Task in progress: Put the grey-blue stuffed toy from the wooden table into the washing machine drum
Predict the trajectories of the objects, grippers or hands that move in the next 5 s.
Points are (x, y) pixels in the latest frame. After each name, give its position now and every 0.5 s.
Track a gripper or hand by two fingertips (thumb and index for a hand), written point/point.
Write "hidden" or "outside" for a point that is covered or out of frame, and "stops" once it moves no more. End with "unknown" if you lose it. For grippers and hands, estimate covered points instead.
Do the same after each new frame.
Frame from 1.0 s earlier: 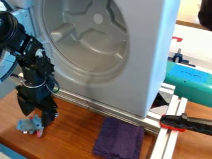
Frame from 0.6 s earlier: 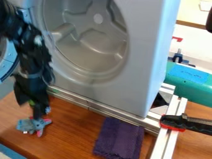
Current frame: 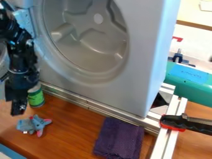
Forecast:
grey-blue stuffed toy: (33, 125) (33, 125) (33, 126) (35, 122) (41, 105) (72, 87) (88, 72) (85, 57) (90, 59) (93, 59) (94, 58)
black robot gripper: (9, 101)/(16, 115) (20, 116)/(26, 131) (24, 127)/(31, 140) (28, 124)/(33, 131) (35, 107)/(41, 111) (66, 91)/(73, 93) (83, 79)/(90, 79) (79, 62)/(86, 63) (81, 68)/(92, 68) (66, 72)/(84, 73) (45, 71)/(66, 77)
human hand: outside outside outside (209, 19)/(202, 18) outside (191, 5)/(197, 12) (193, 6)/(198, 13) outside outside outside outside

